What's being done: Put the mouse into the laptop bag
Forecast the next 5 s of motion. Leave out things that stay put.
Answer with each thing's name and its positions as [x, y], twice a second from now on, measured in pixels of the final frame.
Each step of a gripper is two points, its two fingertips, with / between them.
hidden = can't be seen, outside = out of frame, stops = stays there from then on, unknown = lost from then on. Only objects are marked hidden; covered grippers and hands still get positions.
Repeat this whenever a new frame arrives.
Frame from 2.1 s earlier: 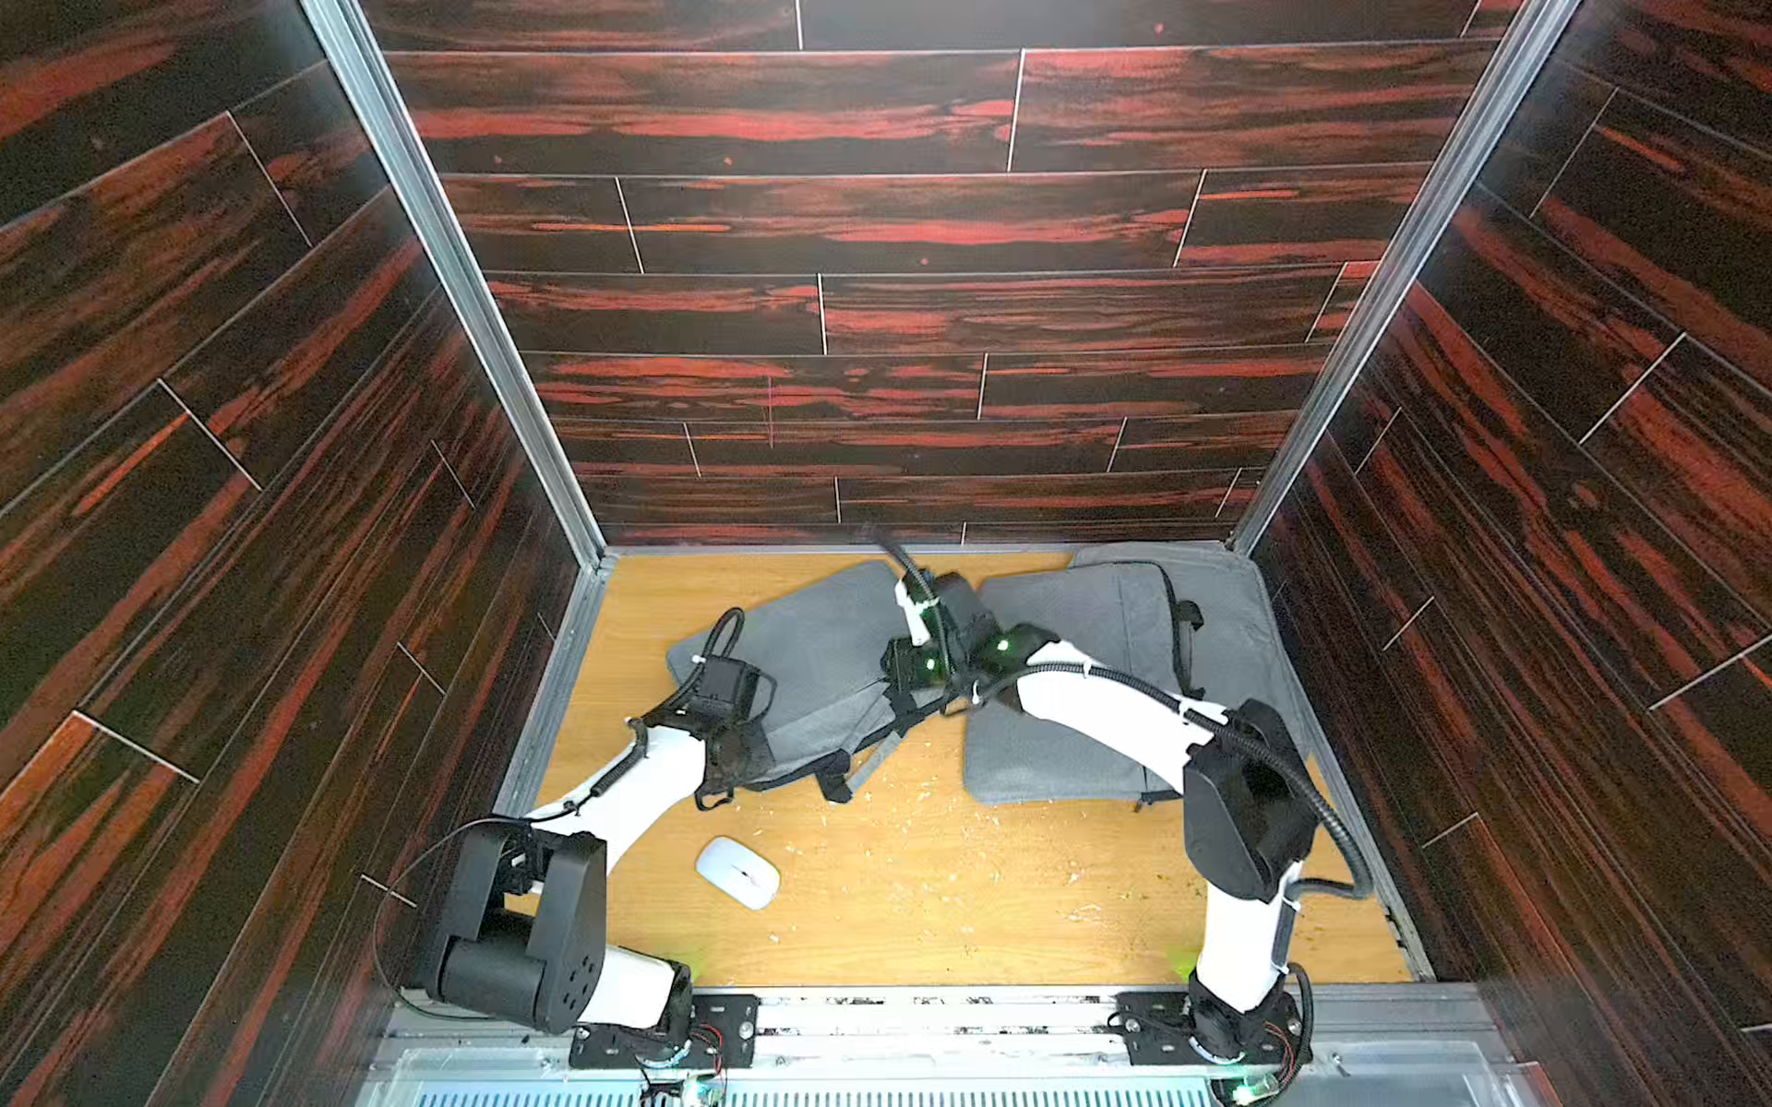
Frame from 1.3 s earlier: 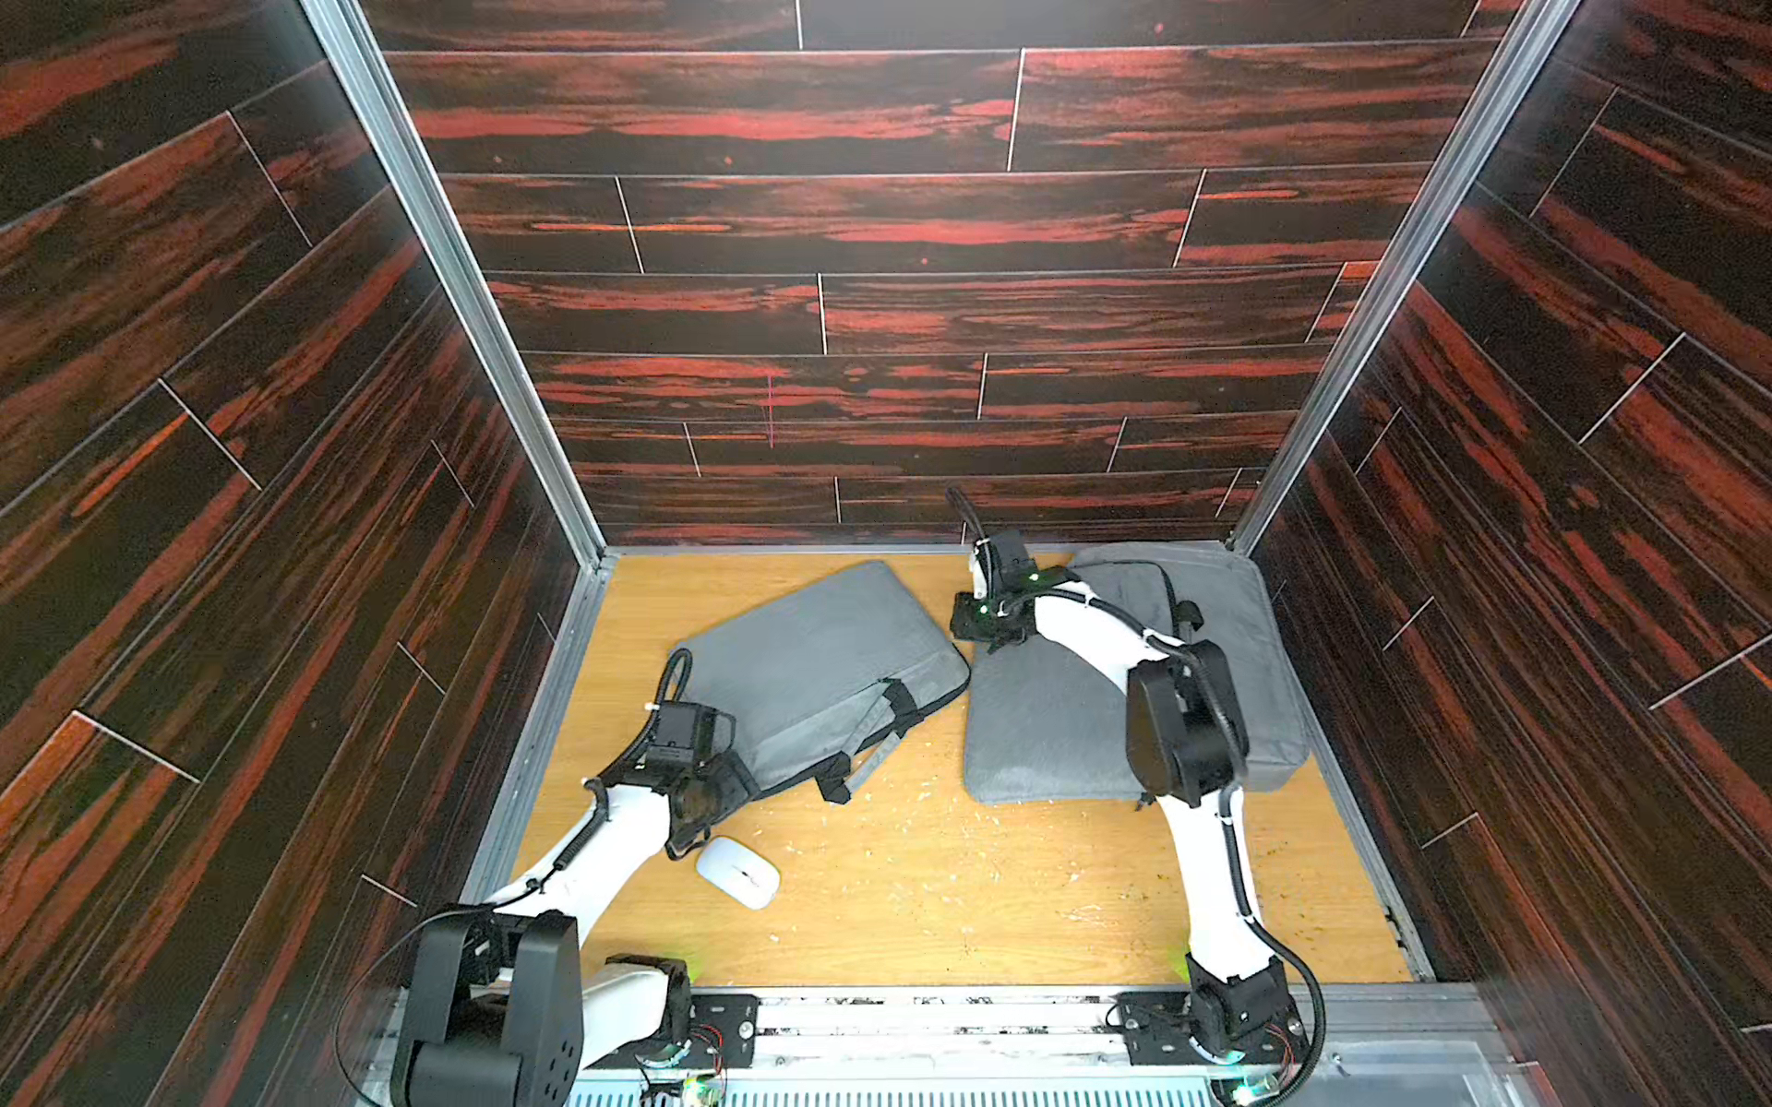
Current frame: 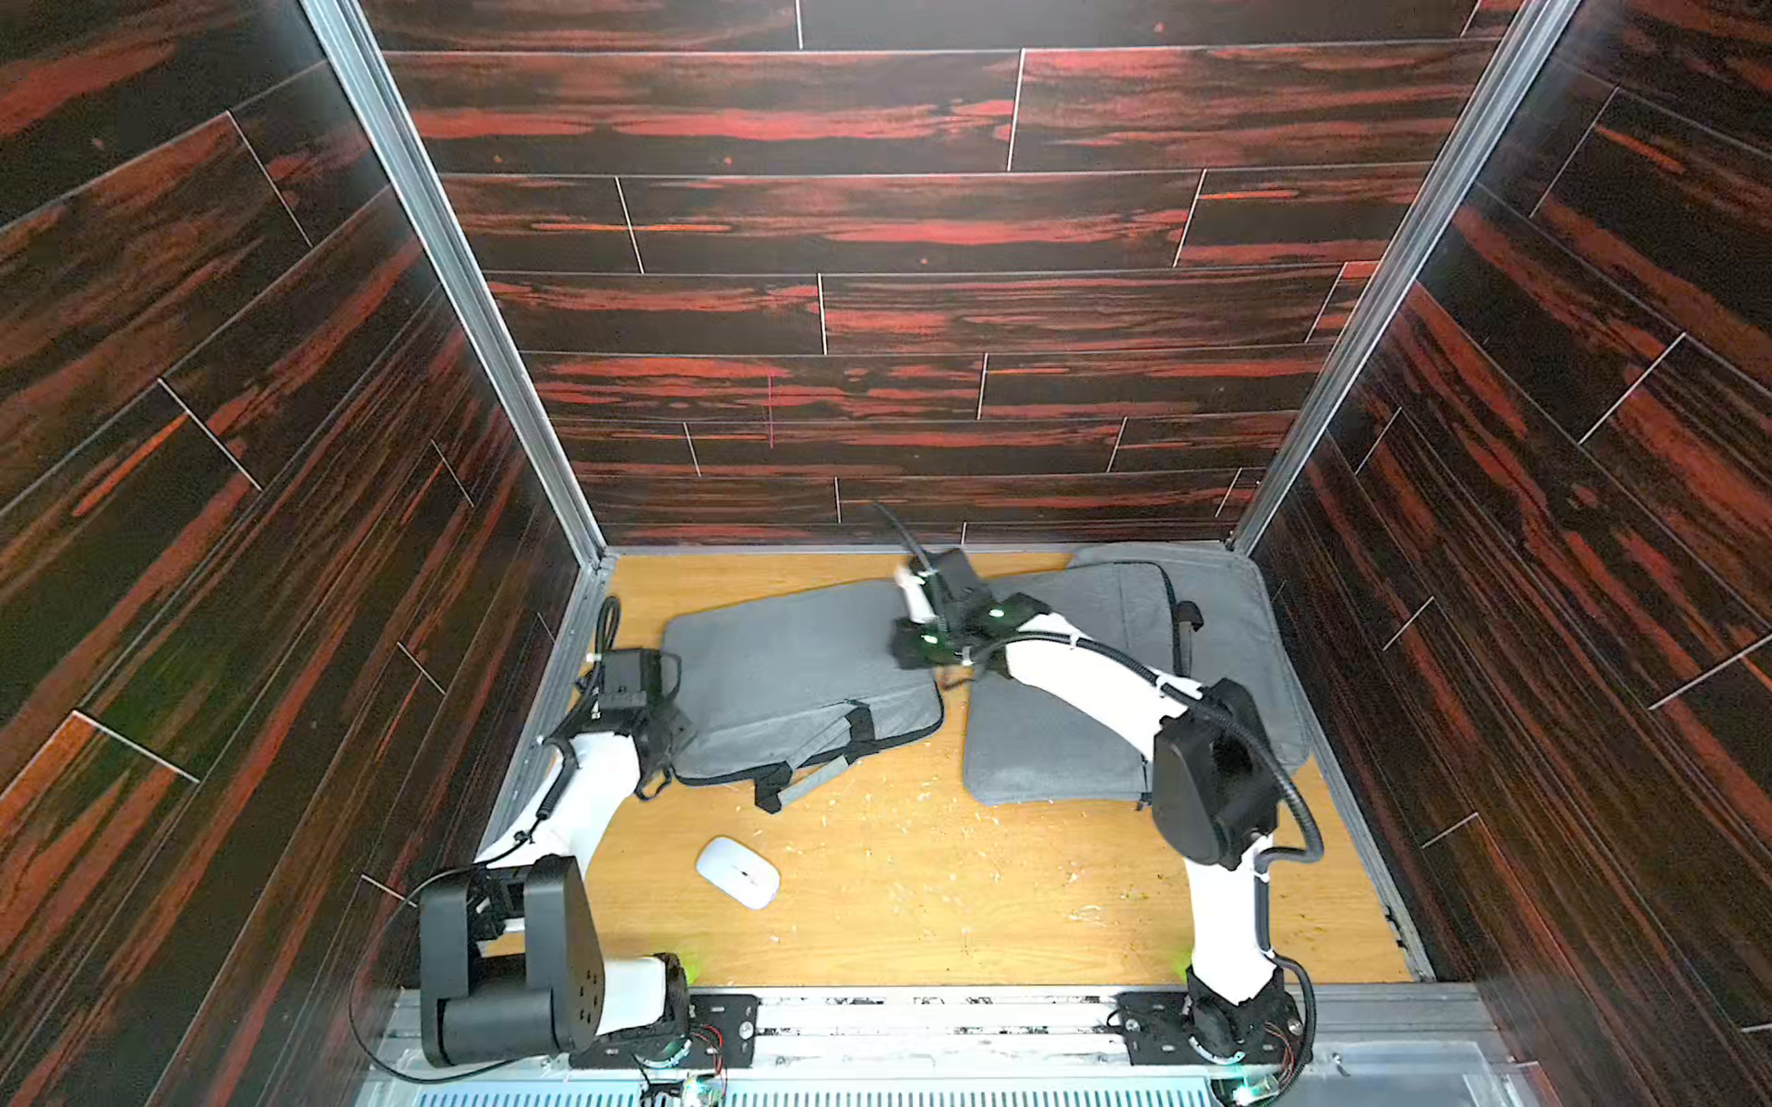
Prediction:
robot's left gripper: [646, 759]/[673, 733] [649, 797]/[667, 774] [660, 763]/[676, 740] [670, 747]/[676, 738] [671, 768]/[672, 767] [626, 782]/[649, 751] [642, 796]/[672, 757] [697, 803]/[723, 779] [687, 793]/[711, 775] [703, 774]/[716, 765] [692, 681]/[703, 673]
robot's right gripper: [889, 647]/[904, 645] [780, 664]/[788, 661] [775, 666]/[782, 664] [778, 668]/[785, 667] [783, 672]/[789, 671] [752, 713]/[766, 709] [831, 737]/[844, 734] [849, 720]/[861, 719] [853, 717]/[864, 716] [857, 717]/[867, 717] [909, 730]/[921, 730]

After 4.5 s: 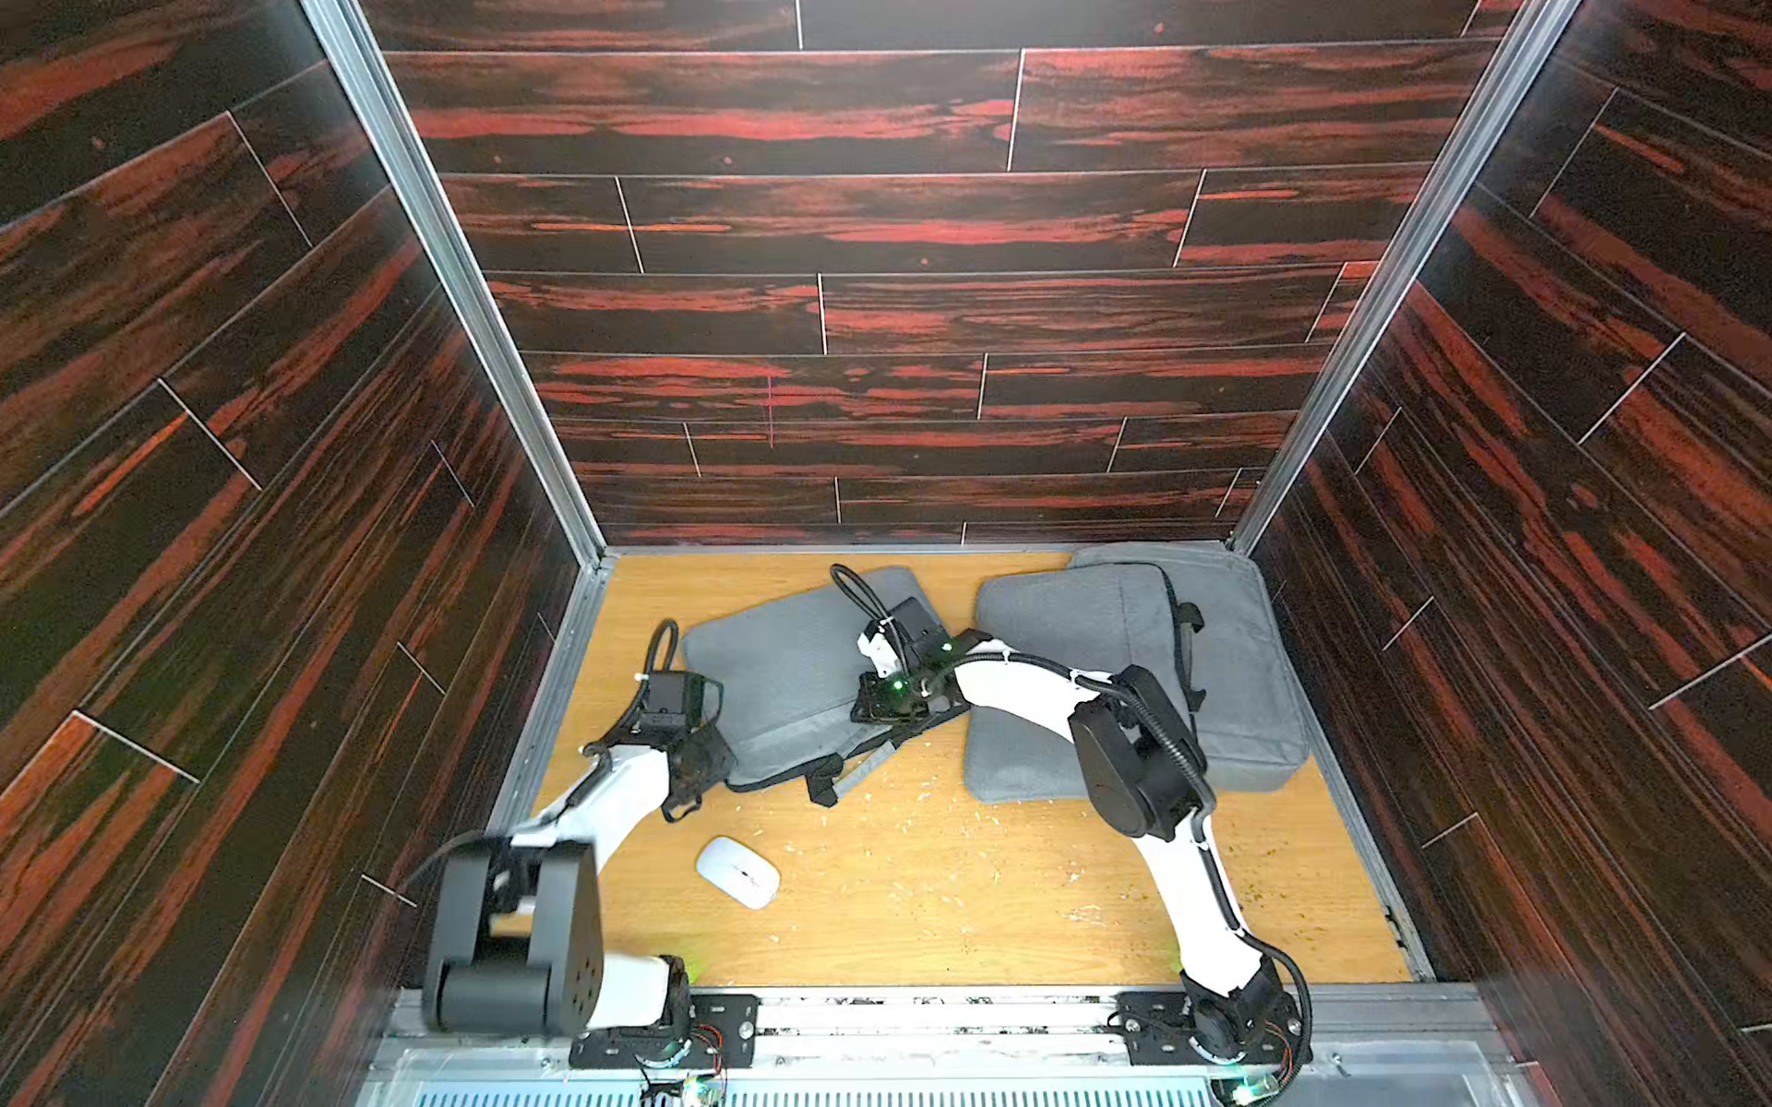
robot's left gripper: [703, 774]/[716, 765] [692, 681]/[703, 673] [709, 697]/[718, 691] [714, 734]/[723, 727] [766, 745]/[776, 740] [805, 759]/[814, 753] [852, 768]/[861, 763] [845, 786]/[854, 781] [811, 742]/[823, 736] [799, 766]/[807, 762] [816, 770]/[824, 766]
robot's right gripper: [857, 717]/[867, 717] [909, 730]/[921, 730] [902, 714]/[912, 715] [881, 669]/[889, 669] [941, 699]/[957, 698] [871, 783]/[884, 780] [903, 789]/[917, 787] [891, 781]/[906, 781] [895, 772]/[911, 774] [893, 772]/[910, 774] [909, 763]/[926, 765]

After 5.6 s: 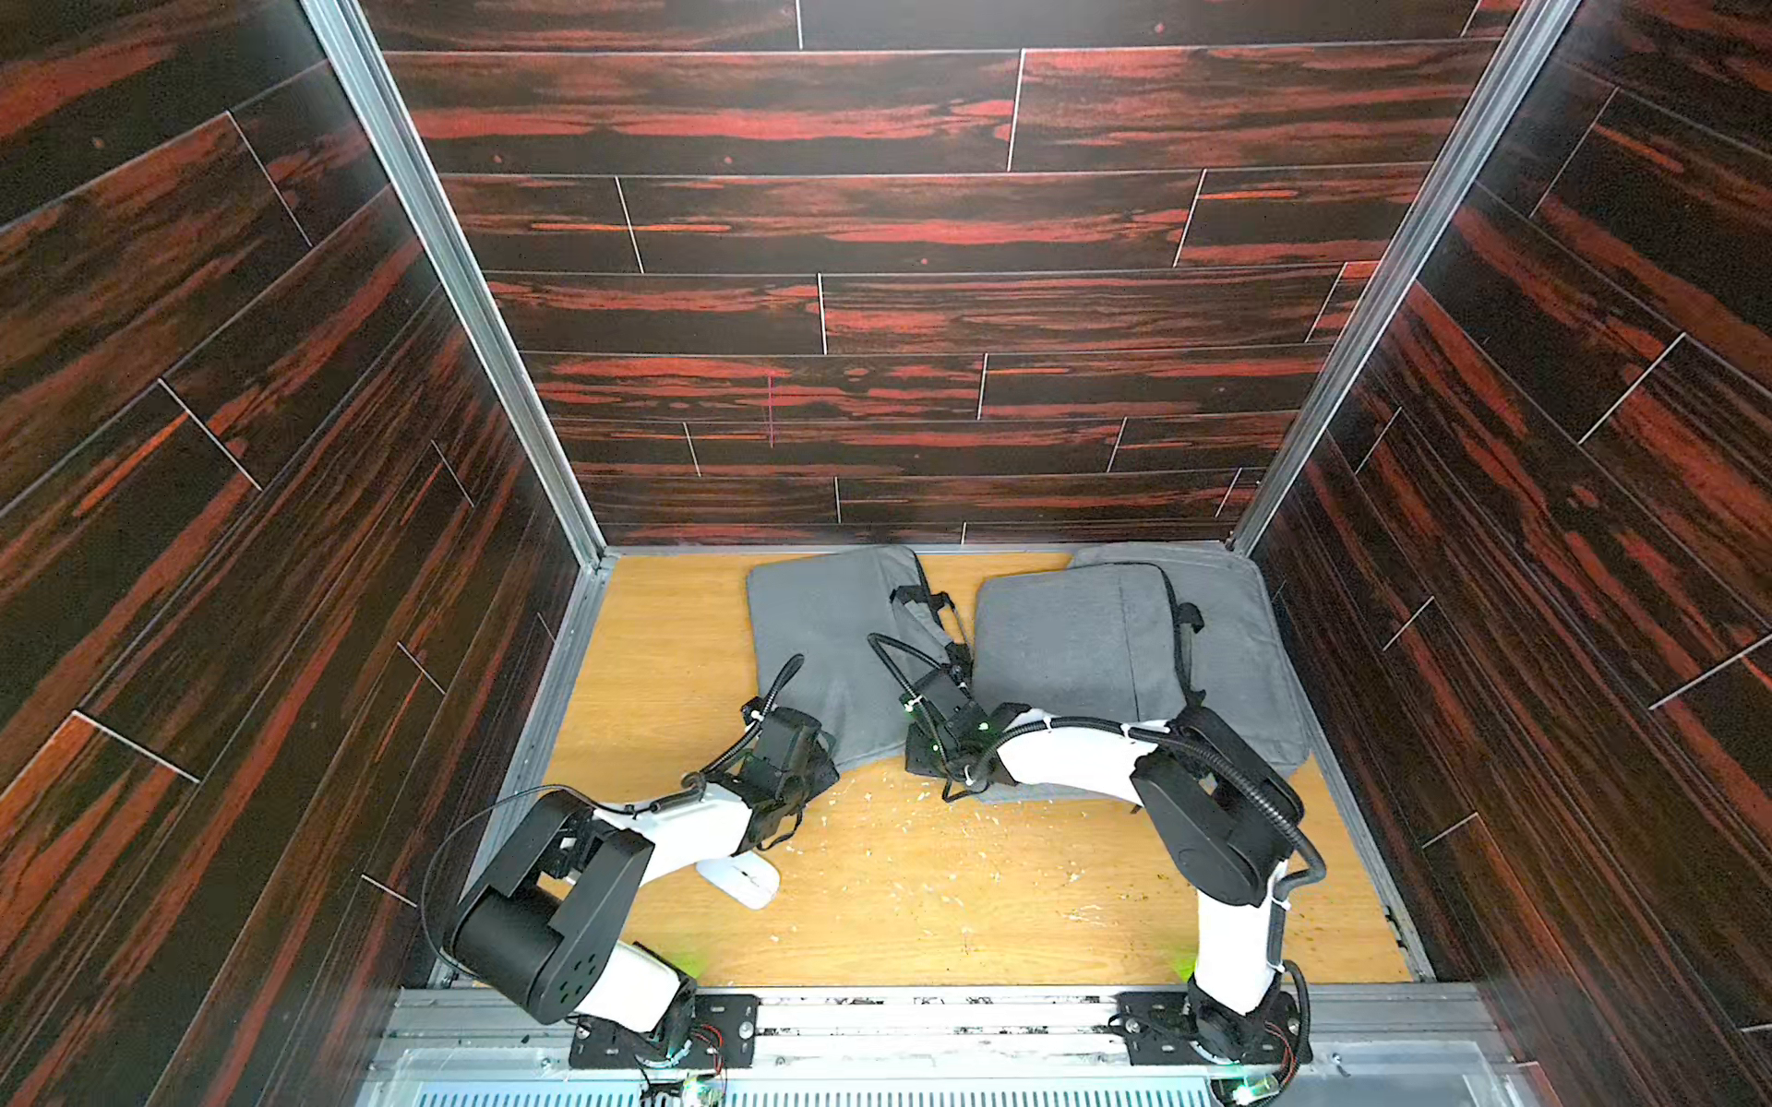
grey laptop bag: [847, 656] [842, 656] [820, 673] stops
robot's left gripper: [816, 772]/[824, 767] [815, 775]/[823, 770] [737, 784]/[745, 777] [731, 799]/[766, 773] [727, 831]/[774, 798] [734, 807]/[763, 787] [707, 804]/[745, 775] [719, 821]/[753, 789] [727, 808]/[759, 777] [755, 796]/[790, 769] [767, 781]/[772, 777]
robot's right gripper: [917, 751]/[932, 753] [934, 753]/[935, 753] [917, 776]/[917, 776] [862, 822]/[862, 822] [850, 818]/[851, 818] [839, 823]/[839, 823] [818, 835]/[818, 835] [804, 828]/[804, 828] stops

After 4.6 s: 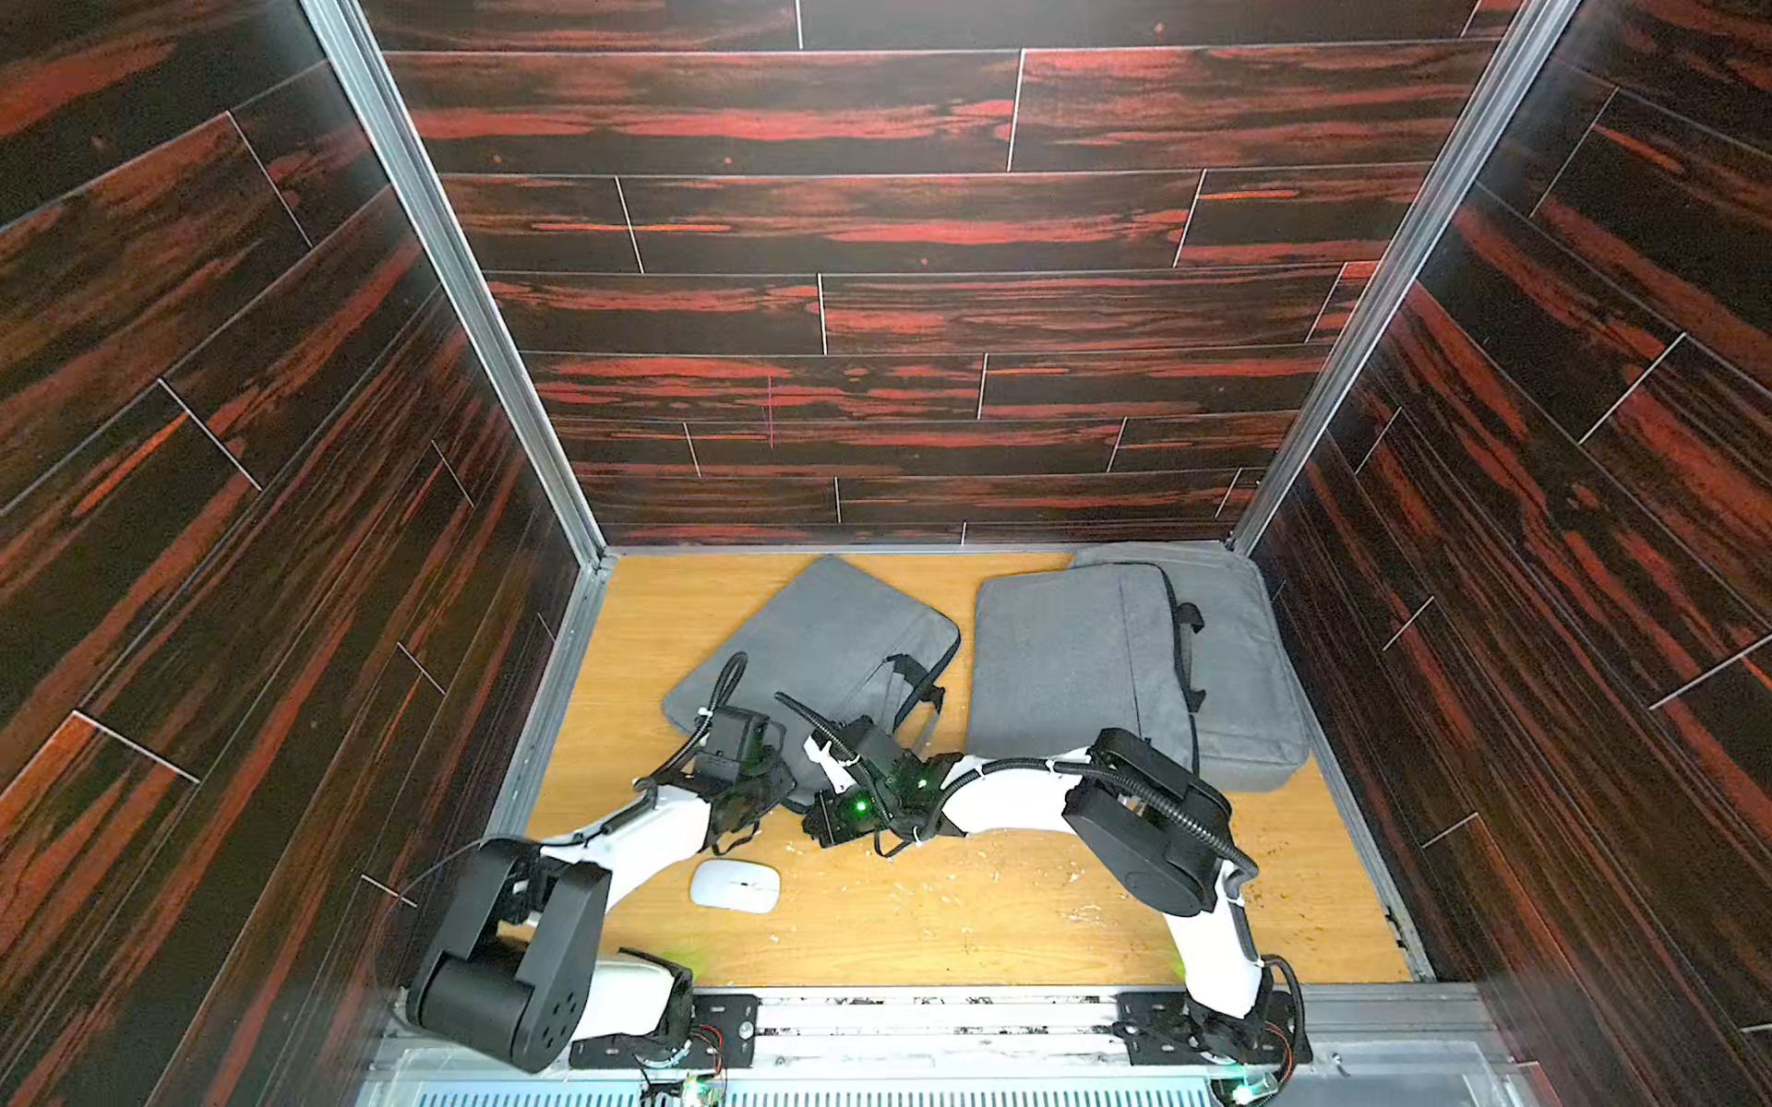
robot's left gripper: [768, 790]/[786, 775] [763, 782]/[768, 778] [750, 781]/[755, 777] [728, 794]/[747, 778] [714, 826]/[751, 791] [754, 811]/[762, 805] [738, 798]/[740, 797] [717, 802]/[719, 800] [721, 803]/[724, 801] [730, 803]/[741, 794] [729, 810]/[759, 787]
robot's right gripper: [806, 826]/[807, 826] [817, 816]/[818, 815] [847, 779]/[847, 779] [825, 802]/[825, 802] [823, 803]/[823, 803] [822, 804]/[822, 804] [874, 757]/[874, 757] [947, 709]/[947, 709] [958, 663]/[958, 663] [909, 719]/[924, 719] [844, 752]/[869, 749]

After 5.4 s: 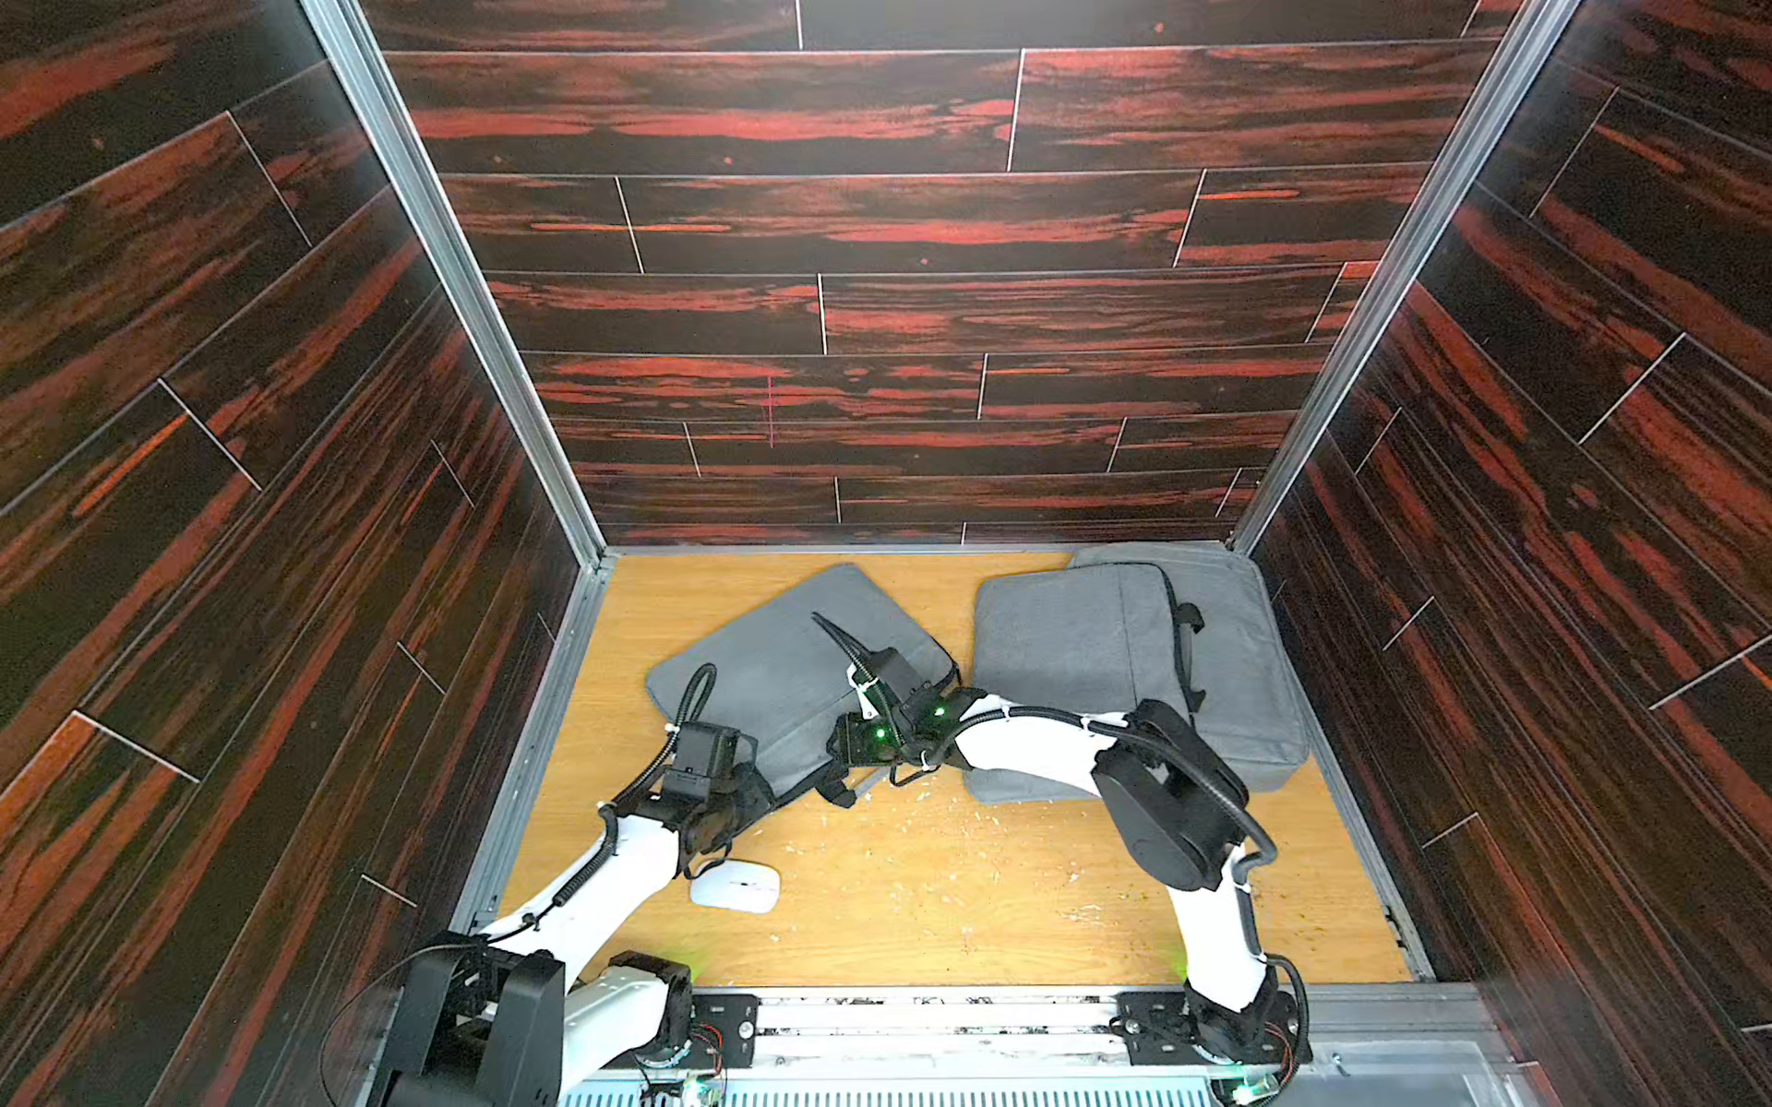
robot's left gripper: [735, 814]/[769, 790] [739, 817]/[773, 793] [732, 798]/[777, 774] [728, 782]/[783, 768] [734, 757]/[787, 753] [766, 738]/[769, 738] [758, 726]/[761, 726] stops
robot's right gripper: [828, 748]/[853, 747] [827, 746]/[841, 746] [826, 734]/[827, 734] [816, 672]/[817, 672] [814, 667]/[815, 667] [844, 682]/[857, 683] [823, 846]/[845, 828] [752, 887]/[794, 834] [734, 892]/[768, 841] [736, 913]/[761, 867] [740, 908]/[764, 866]

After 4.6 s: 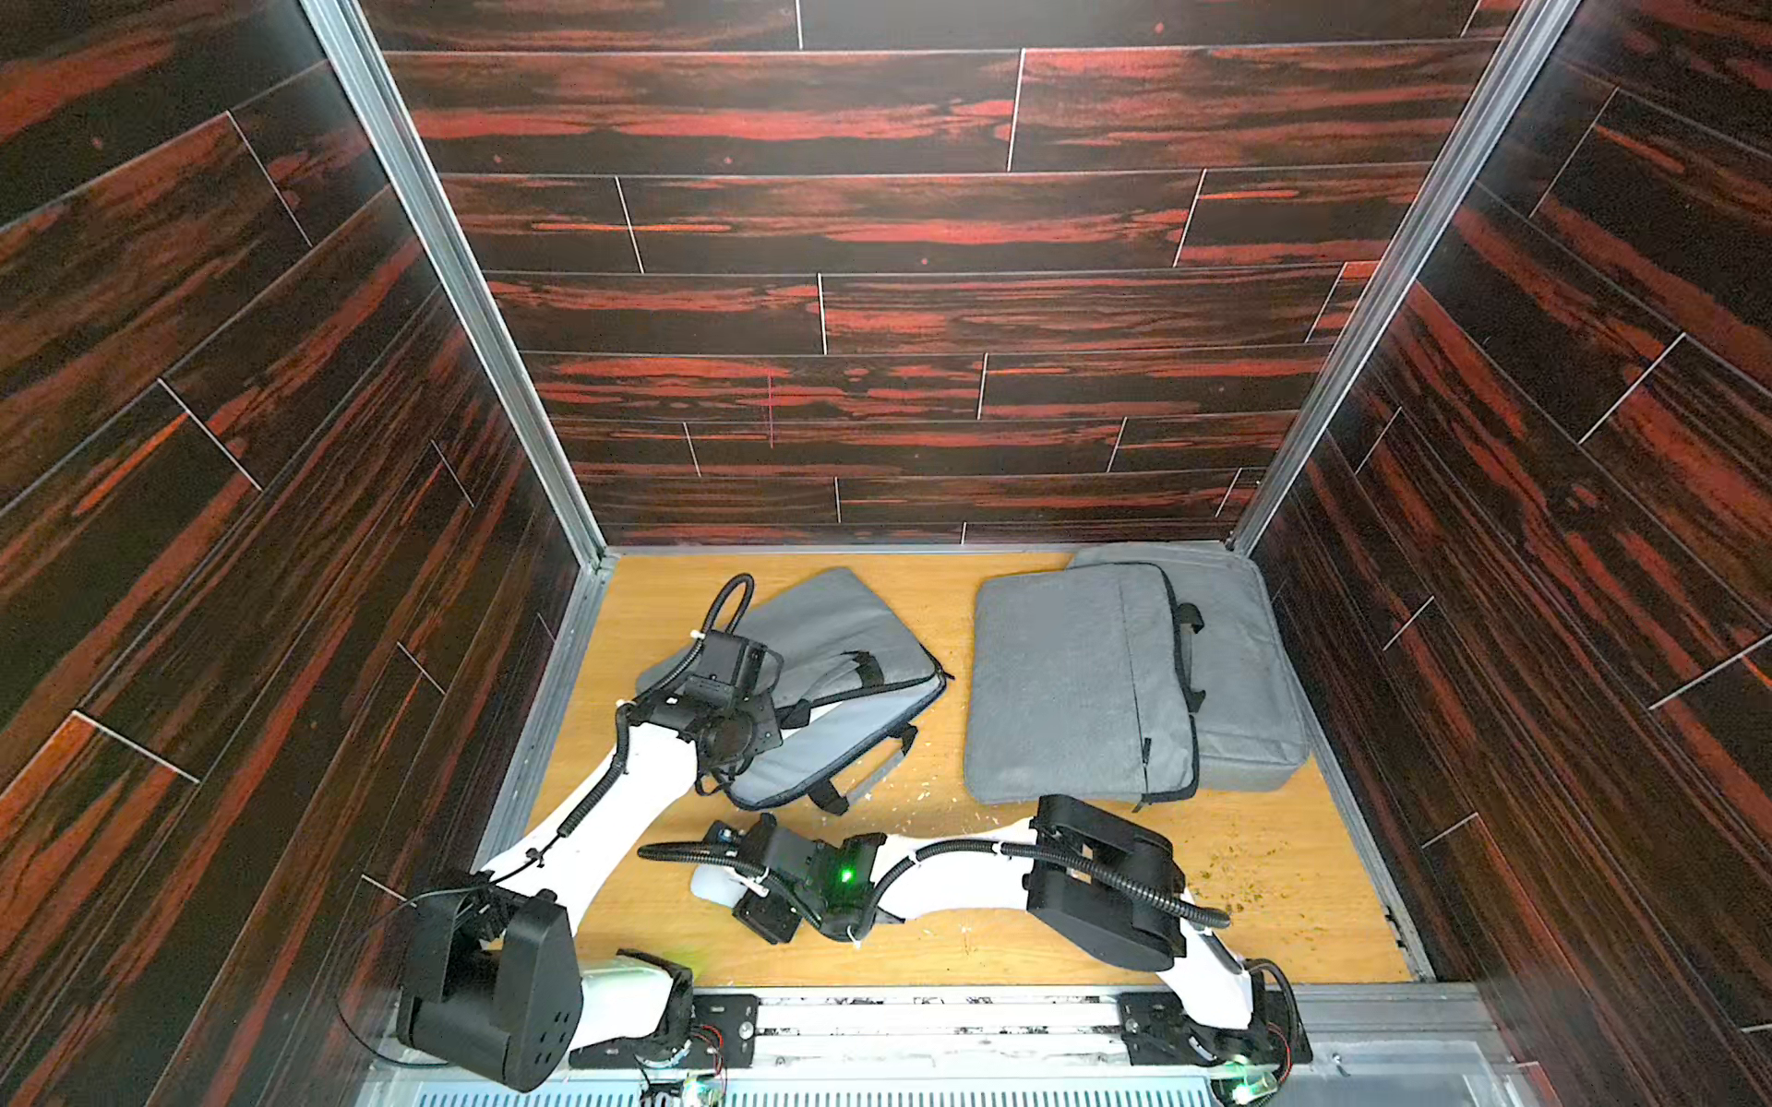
white computer mouse: [734, 886] [771, 872] [809, 858] [821, 806] [801, 778] [792, 779] stops
robot's left gripper: [751, 732]/[754, 731] [752, 732]/[754, 731] [754, 733]/[757, 732] [764, 733]/[767, 733] [773, 744]/[776, 743] [783, 741]/[786, 740] stops
robot's right gripper: [740, 912]/[762, 870] [741, 906]/[763, 867] [799, 897]/[824, 864] [825, 846]/[853, 819] [793, 796]/[821, 773] [765, 787]/[801, 762] [806, 816]/[850, 788] [820, 806]/[820, 806] [771, 789]/[771, 789] [829, 820]/[829, 820] [811, 784]/[811, 784]

